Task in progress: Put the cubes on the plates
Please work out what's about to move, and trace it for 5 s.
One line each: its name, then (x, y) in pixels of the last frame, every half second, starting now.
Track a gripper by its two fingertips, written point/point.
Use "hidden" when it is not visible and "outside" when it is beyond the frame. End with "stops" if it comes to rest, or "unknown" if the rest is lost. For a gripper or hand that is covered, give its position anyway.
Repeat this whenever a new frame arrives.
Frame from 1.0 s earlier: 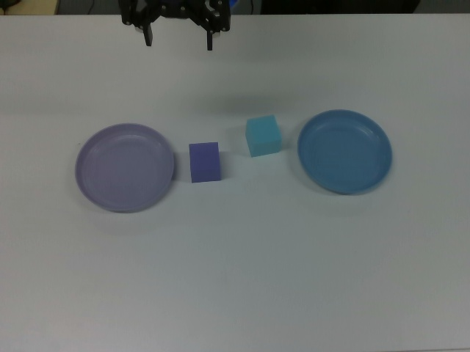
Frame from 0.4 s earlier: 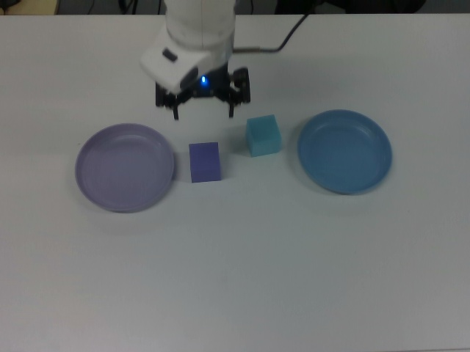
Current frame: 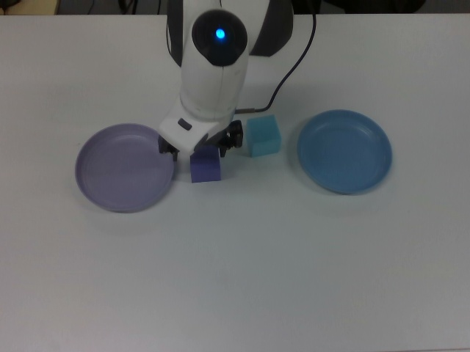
purple cube: (205, 162) (205, 162) (209, 164) (149, 165) (121, 168) stops
light blue cube: (264, 136) (264, 136) (264, 136) (264, 136) (264, 136) (264, 136) (264, 136) (264, 136) (262, 138) (288, 128) (324, 131)
gripper: (177, 156)/(221, 153) (179, 162)/(221, 159) (196, 160)/(222, 158) (142, 151)/(170, 153) (109, 160)/(137, 165) (118, 149)/(163, 155) (204, 130)/(248, 126) (247, 124)/(287, 116) (247, 138)/(275, 133) (258, 128)/(286, 124) (318, 122)/(343, 119)

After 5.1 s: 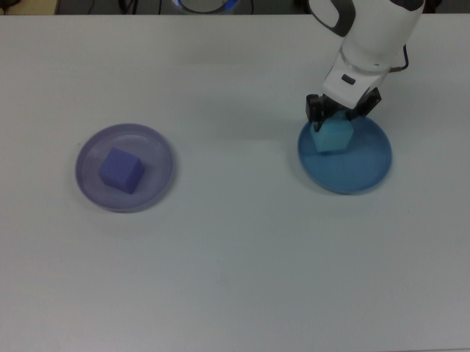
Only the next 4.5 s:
gripper: (319, 128)/(343, 126) (320, 129)/(360, 126) (275, 66)/(324, 72) (175, 44)/(228, 50) (186, 55)/(237, 60) (174, 53)/(225, 58) (161, 51)/(213, 56) stops

